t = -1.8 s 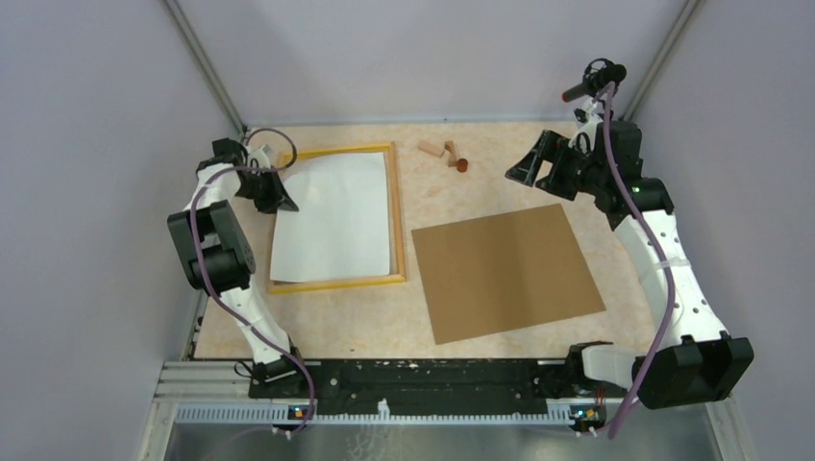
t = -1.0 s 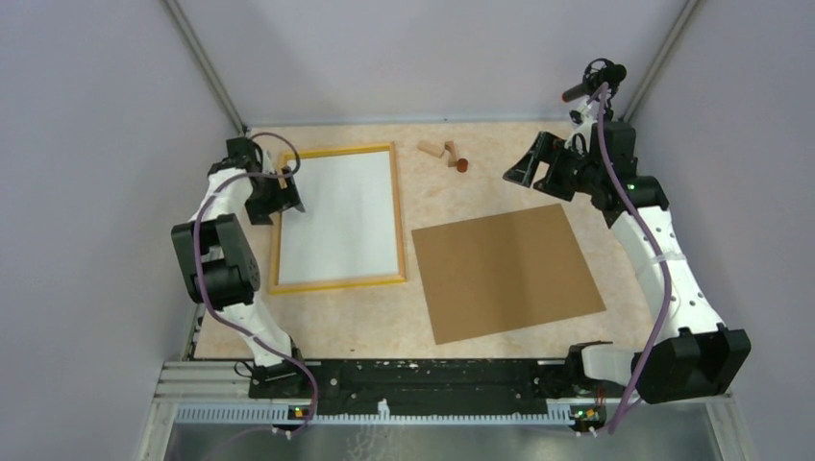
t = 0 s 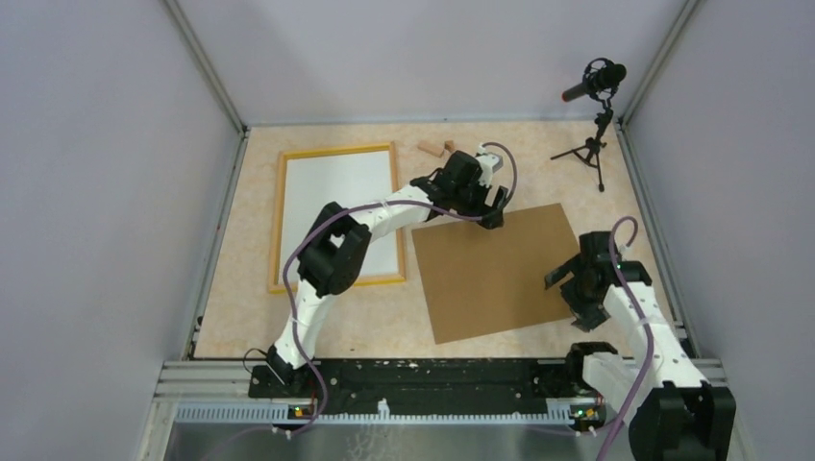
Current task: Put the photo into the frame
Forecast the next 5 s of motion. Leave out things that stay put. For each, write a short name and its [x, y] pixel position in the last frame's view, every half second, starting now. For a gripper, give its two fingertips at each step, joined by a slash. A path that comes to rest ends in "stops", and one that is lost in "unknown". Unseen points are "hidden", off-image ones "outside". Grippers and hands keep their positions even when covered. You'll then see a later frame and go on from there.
brown backing board: [506, 271] [498, 268] [489, 259] [492, 235] [498, 222] [489, 229] [493, 242] [495, 249] [496, 254] [492, 254] [445, 240]
robot's left gripper: [475, 209]/[500, 222] [469, 215]/[494, 228] [468, 214]/[491, 223] [465, 209]/[488, 213] [480, 244]/[500, 241] [465, 228]/[472, 211] [460, 234]/[459, 211] [453, 229]/[452, 209] [460, 226]/[464, 217] [469, 227]/[469, 227] [386, 195]/[386, 195]
robot's right gripper: [549, 289]/[574, 321] [544, 299]/[563, 332] [533, 272]/[549, 302] [524, 205]/[537, 231] [506, 170]/[518, 192] [495, 192]/[510, 214] [490, 208]/[509, 225] [489, 212]/[508, 226] [489, 224]/[510, 239] [497, 233]/[523, 246] [504, 228]/[534, 236]

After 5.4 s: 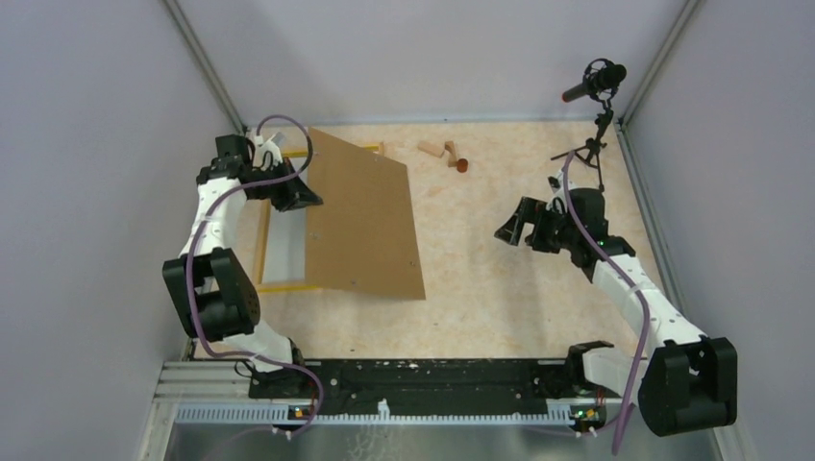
yellow wooden picture frame: [323, 218] [318, 216] [307, 215] [307, 215] [307, 215] [307, 215] [311, 214] [317, 214] [328, 221] [339, 230] [341, 231]
white photo sheet: [323, 218] [318, 216] [307, 215] [307, 215] [307, 215] [307, 215] [311, 214] [317, 214] [328, 221] [339, 230] [341, 231]
brown backing board: [360, 216] [331, 200] [296, 179] [298, 181] [302, 183] [304, 185] [311, 183] [319, 185] [327, 200] [338, 218] [341, 224]
robot's left gripper: [321, 201]/[321, 201] [293, 183]/[293, 183] [267, 157]/[267, 157] [271, 157]/[271, 157] [277, 148]/[277, 148] [283, 147]/[283, 147] [285, 141]/[285, 141] [289, 152]/[289, 152] [292, 170]/[292, 170] [295, 211]/[304, 203] [290, 224]/[311, 212]
robot's right gripper: [497, 233]/[525, 238] [475, 253]/[503, 252] [473, 258]/[502, 258] [471, 263]/[499, 263] [471, 264]/[499, 264] [471, 266]/[499, 266] [471, 267]/[499, 267] [471, 267]/[499, 267] [470, 265]/[499, 267] [466, 261]/[494, 264] [444, 264]/[469, 269]

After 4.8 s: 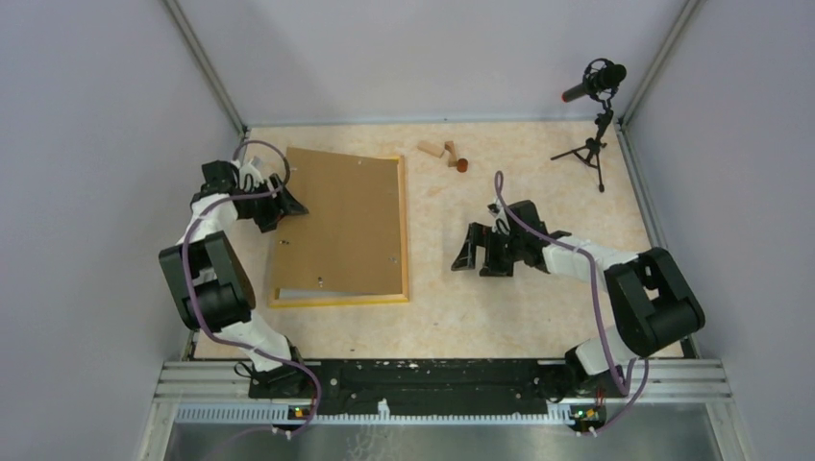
yellow wooden picture frame: [340, 230] [344, 232] [344, 232] [354, 234] [375, 238] [378, 238] stops
brown backing board: [340, 223] [343, 227] [344, 232] [354, 234] [375, 238] [378, 238] stops
robot's left gripper: [291, 222]/[307, 211] [282, 228]/[313, 216] [267, 219]/[296, 205] [294, 242]/[313, 231] [313, 253]/[329, 242] stops
robot's right gripper: [453, 266]/[479, 272] [437, 257]/[464, 262] [428, 249]/[455, 255] [404, 252]/[431, 250] [420, 267]/[447, 254] [430, 264]/[447, 254] [434, 258]/[447, 252] [443, 253]/[447, 253] [443, 257]/[450, 257] [445, 258]/[454, 257] [435, 223]/[462, 220]

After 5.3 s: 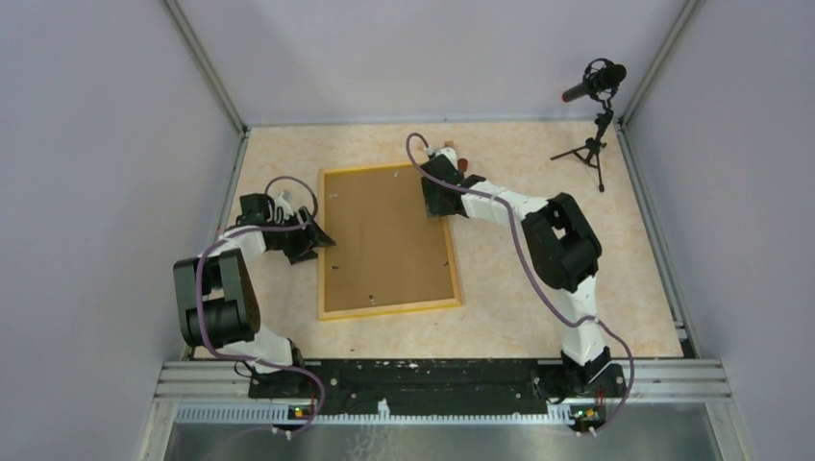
yellow wooden picture frame: [385, 239] [386, 239] [387, 238] [387, 237] [389, 237] [399, 245] [397, 250] [396, 251] [397, 254] [417, 271] [434, 276]
brown backing board: [385, 239] [386, 239] [387, 238] [387, 237] [389, 237] [399, 245] [397, 250] [396, 251] [397, 254] [417, 271] [434, 276]
robot's left gripper: [319, 254]/[335, 243] [320, 254]/[335, 242] [322, 254]/[336, 242] [322, 254]/[337, 243] [323, 254]/[339, 243] [344, 289]/[362, 274] [374, 287]/[395, 280] [308, 197]/[340, 182] [317, 199]/[342, 185] [330, 249]/[350, 230] [323, 282]/[344, 261]
robot's right gripper: [435, 209]/[454, 205] [430, 197]/[445, 194] [433, 189]/[443, 188] [438, 188]/[444, 188] [433, 193]/[452, 195] [417, 207]/[448, 205] [394, 161]/[426, 156] [462, 239]/[497, 251] [453, 255]/[485, 268] [440, 235]/[472, 242] [485, 239]/[521, 242]

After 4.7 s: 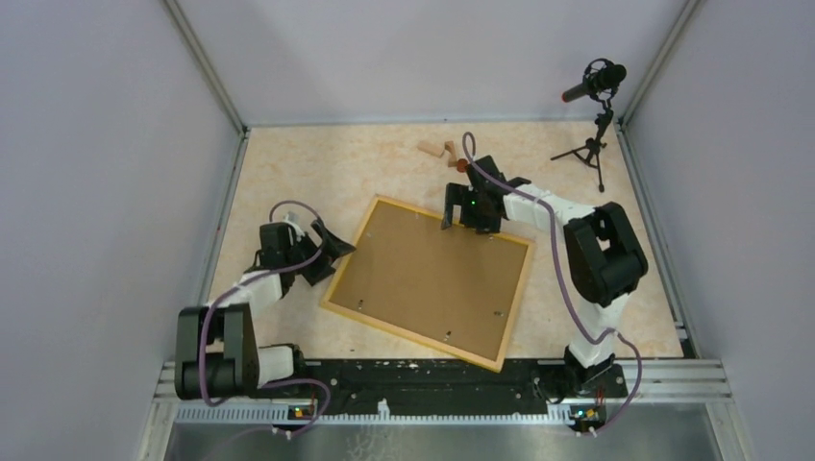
yellow wooden picture frame: [429, 280] [436, 273] [427, 262] [424, 259] [424, 259] [424, 259] [424, 259] [415, 248] [401, 253] [402, 256] [404, 270]
brown backing board: [429, 280] [436, 273] [427, 262] [424, 259] [424, 259] [424, 259] [424, 259] [415, 248] [401, 253] [402, 256] [404, 270]
small red cylinder: [462, 166] [462, 166] [462, 166] [462, 166] [462, 166] [462, 166] [462, 166] [461, 162] [456, 145] stops
robot's left gripper: [335, 268]/[353, 248] [328, 280]/[349, 261] [337, 278]/[356, 261] [332, 283]/[352, 263] [333, 282]/[352, 263] [333, 282]/[352, 263] [332, 284]/[352, 264] [347, 304]/[373, 290] [334, 234]/[362, 223] [335, 207]/[360, 192] [342, 249]/[365, 233]
robot's right gripper: [446, 226]/[478, 230] [502, 252]/[539, 258] [483, 251]/[515, 259] [483, 261]/[516, 266] [492, 267]/[518, 274] [507, 271]/[514, 272] [502, 269]/[512, 269] [465, 216]/[492, 216] [468, 219]/[501, 226] [460, 251]/[489, 265] [464, 251]/[488, 260]

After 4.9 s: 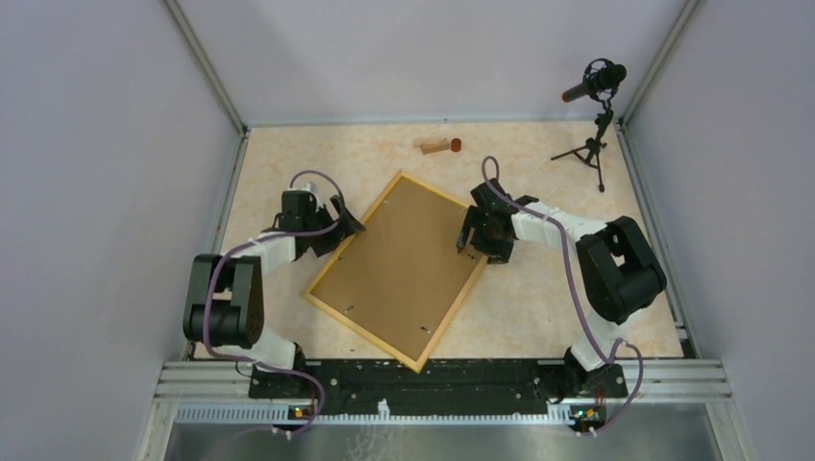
robot's left gripper: [342, 245]/[365, 229] [343, 265]/[366, 249] [343, 265]/[366, 249] [343, 265]/[366, 249] [343, 265]/[366, 249] [342, 270]/[362, 251] [348, 273]/[367, 254] [349, 274]/[368, 254] stops
robot's right gripper: [461, 250]/[487, 260] [467, 253]/[490, 259] [471, 259]/[491, 258] [482, 252]/[488, 253] [482, 251]/[484, 251] [452, 215]/[467, 216] [468, 275]/[495, 274] [480, 289]/[497, 292] [487, 291]/[496, 292] [489, 290]/[496, 289] [479, 274]/[493, 269]

